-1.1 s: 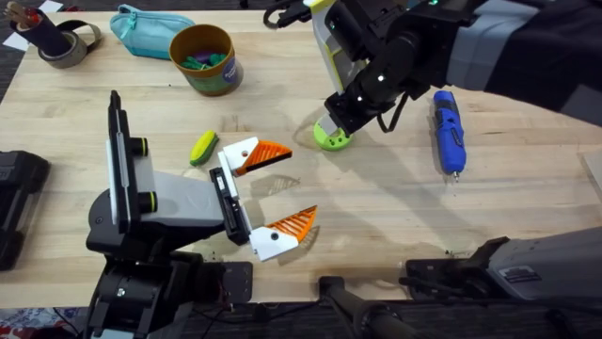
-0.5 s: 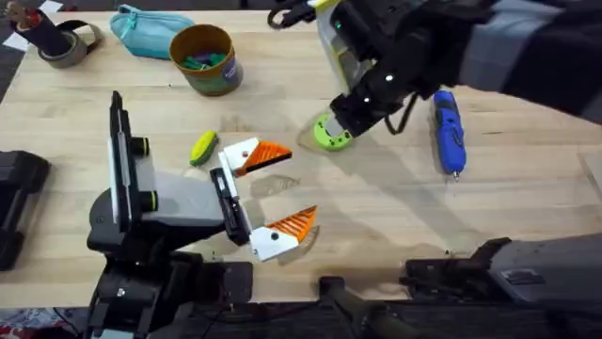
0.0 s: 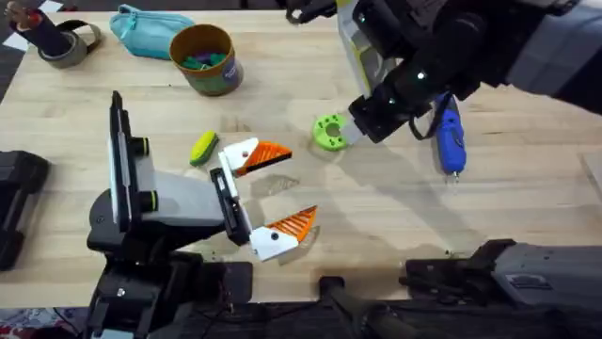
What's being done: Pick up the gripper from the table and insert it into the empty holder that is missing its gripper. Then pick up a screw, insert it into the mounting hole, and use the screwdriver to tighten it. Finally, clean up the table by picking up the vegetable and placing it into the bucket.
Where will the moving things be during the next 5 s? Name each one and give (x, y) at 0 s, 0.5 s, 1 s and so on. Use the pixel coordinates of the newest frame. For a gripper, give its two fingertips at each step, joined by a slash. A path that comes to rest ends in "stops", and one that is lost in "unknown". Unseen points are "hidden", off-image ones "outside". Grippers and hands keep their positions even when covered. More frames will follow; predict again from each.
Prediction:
robot's right gripper: (354, 134)/(364, 127) (352, 139)/(362, 132) (347, 142)/(356, 136) (342, 141)/(351, 135) (341, 138)/(350, 133) (341, 139)/(350, 133) (342, 139)/(351, 134) (342, 139)/(350, 134) (343, 138)/(349, 135) stops

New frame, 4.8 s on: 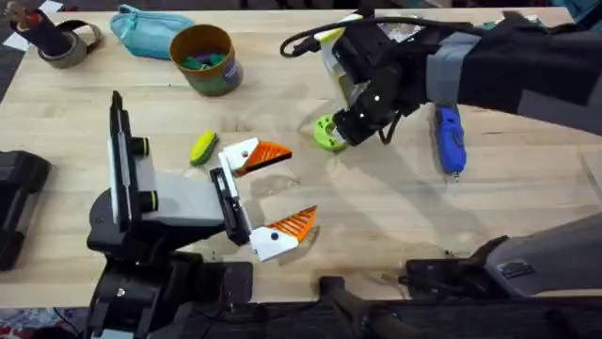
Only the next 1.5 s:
robot's right gripper: (346, 136)/(346, 136) (351, 122)/(351, 122) (367, 51)/(367, 51) (313, 63)/(313, 63)

